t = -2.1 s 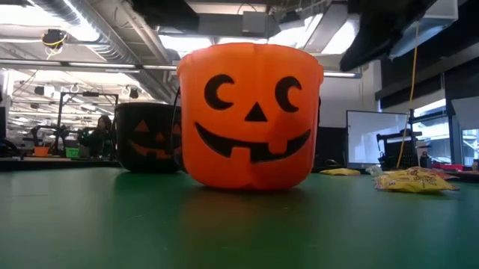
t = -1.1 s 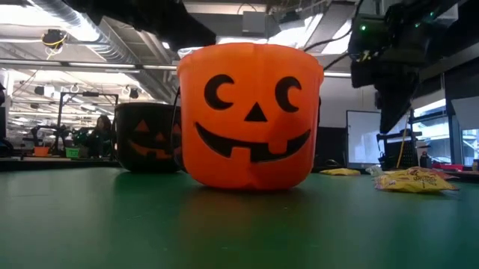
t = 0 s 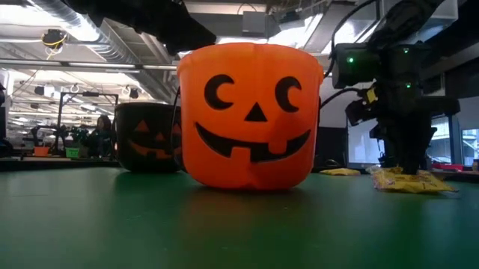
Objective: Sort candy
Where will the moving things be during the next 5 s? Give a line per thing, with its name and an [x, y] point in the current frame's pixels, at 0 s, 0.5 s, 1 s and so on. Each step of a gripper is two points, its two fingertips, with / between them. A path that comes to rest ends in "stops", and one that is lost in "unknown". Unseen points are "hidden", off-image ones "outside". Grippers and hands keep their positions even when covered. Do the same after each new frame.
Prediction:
yellow candy packet: [403, 176] [399, 107] [457, 16] hidden hidden hidden hidden hidden hidden hidden hidden
yellow candy packet: [414, 185] [409, 185] [409, 185] [409, 185] [409, 185] [409, 185] [409, 185] [409, 185] [409, 185] [405, 183] [401, 182]
robot's left gripper: [215, 44]/[215, 38] [215, 40]/[216, 33] [216, 38]/[217, 30] [216, 39]/[217, 31] [216, 35]/[217, 26] [215, 37]/[217, 29] stops
robot's right gripper: [408, 173]/[407, 173] [399, 107]/[398, 107] [467, 21]/[466, 22] outside outside [448, 31]/[428, 51] [395, 120]/[377, 128] [363, 115]/[353, 127] [403, 158]/[387, 166] [402, 185]/[386, 185] [384, 159]/[373, 157]

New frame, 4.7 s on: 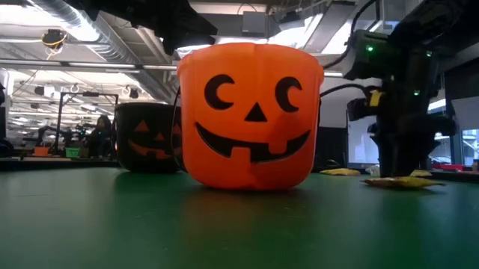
yellow candy packet: [402, 182] [400, 182] [397, 181] [389, 161] [404, 91] [449, 7] hidden hidden hidden hidden hidden
robot's right gripper: [395, 181]/[383, 176] [383, 159]/[370, 160] [399, 181]/[385, 177] [385, 169]/[385, 169] [388, 90]/[388, 90] outside outside outside [402, 60]/[395, 68] [378, 116]/[383, 116] [391, 144]/[400, 144]

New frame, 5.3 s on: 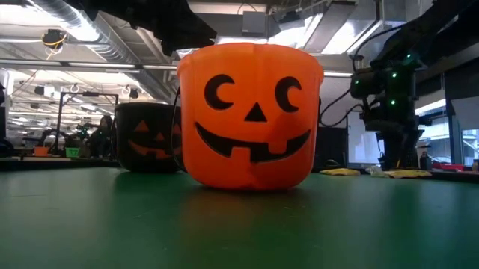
yellow candy packet: [407, 173] [407, 173] [408, 174] [407, 174] [398, 175] [390, 174] [399, 143] [425, 69] hidden hidden hidden
green candy in clear wrapper: [376, 171] [376, 171] [376, 171] [376, 171] [373, 171] [366, 171] stops
robot's right gripper: [394, 157]/[402, 155] [402, 170]/[410, 166] [402, 171]/[410, 168] [393, 174]/[411, 168] [383, 172]/[401, 175] [391, 176]/[398, 175] [391, 165]/[391, 165] [413, 87]/[413, 87] outside outside [390, 34]/[388, 53]

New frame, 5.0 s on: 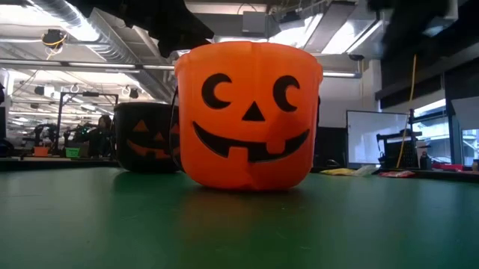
red candy packet: [397, 174] [397, 174] [397, 174] [397, 174] [397, 174] [397, 174] [397, 174] [397, 174] [397, 174] [394, 173] [382, 173]
green candy in clear wrapper: [364, 171] [364, 171] [364, 171] [364, 171] [364, 171] [364, 171] [364, 171] [364, 171] [364, 171] [364, 171] [355, 172]
robot's left gripper: [212, 44]/[213, 35] [212, 42]/[213, 34] [212, 42]/[213, 34] [212, 42]/[213, 34] [212, 36]/[212, 27] [211, 31]/[210, 21] stops
robot's right gripper: [390, 34]/[388, 53] [372, 125]/[381, 127] [379, 154]/[393, 154] [374, 160]/[397, 158] [385, 168]/[403, 164] [388, 155]/[399, 156] [371, 144]/[381, 147] [364, 159]/[380, 166] [383, 154]/[402, 157] [386, 168]/[405, 170] [379, 181]/[396, 183]

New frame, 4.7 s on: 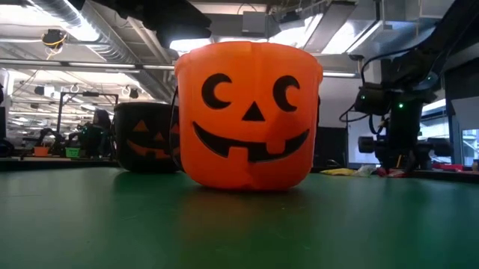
red candy packet: [391, 173] [375, 173] [379, 170] [372, 153] [312, 66] hidden hidden hidden hidden hidden hidden
green candy in clear wrapper: [364, 171] [349, 172] [347, 171] [345, 171] [345, 171] [345, 171] [345, 171] [345, 171] [345, 171] [341, 171] hidden
robot's right gripper: [389, 176]/[407, 177] [373, 180]/[390, 181] [380, 178]/[393, 178] [382, 156]/[384, 156] [306, 61]/[307, 62] [278, 30]/[278, 33] [282, 21]/[282, 43] [322, 113]/[336, 117] [332, 164]/[348, 162] [335, 174]/[343, 173] [315, 142]/[318, 143]

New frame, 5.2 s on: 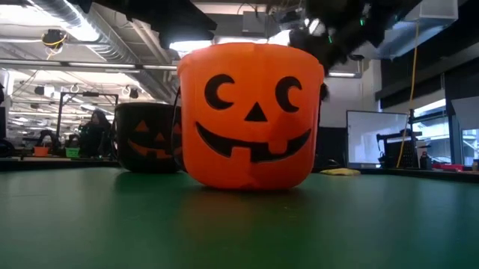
robot's left gripper: [214, 34]/[216, 26] [221, 15]/[220, 2] [229, 34]/[232, 16] [235, 38]/[237, 27] [236, 32]/[236, 32] [214, 61]/[214, 61] [171, 95]/[171, 95] [169, 98]/[177, 98] [193, 60]/[201, 55] [210, 39]/[215, 31] [210, 39]/[215, 31]
robot's right gripper: [278, 94]/[280, 97] [243, 34]/[244, 37] [238, 35]/[239, 37] [238, 36]/[239, 38] [238, 35]/[239, 40] [255, 36]/[263, 54] [260, 46]/[268, 61] [267, 59]/[277, 70] [279, 108]/[294, 115] [261, 155]/[279, 161] [264, 165]/[275, 167]

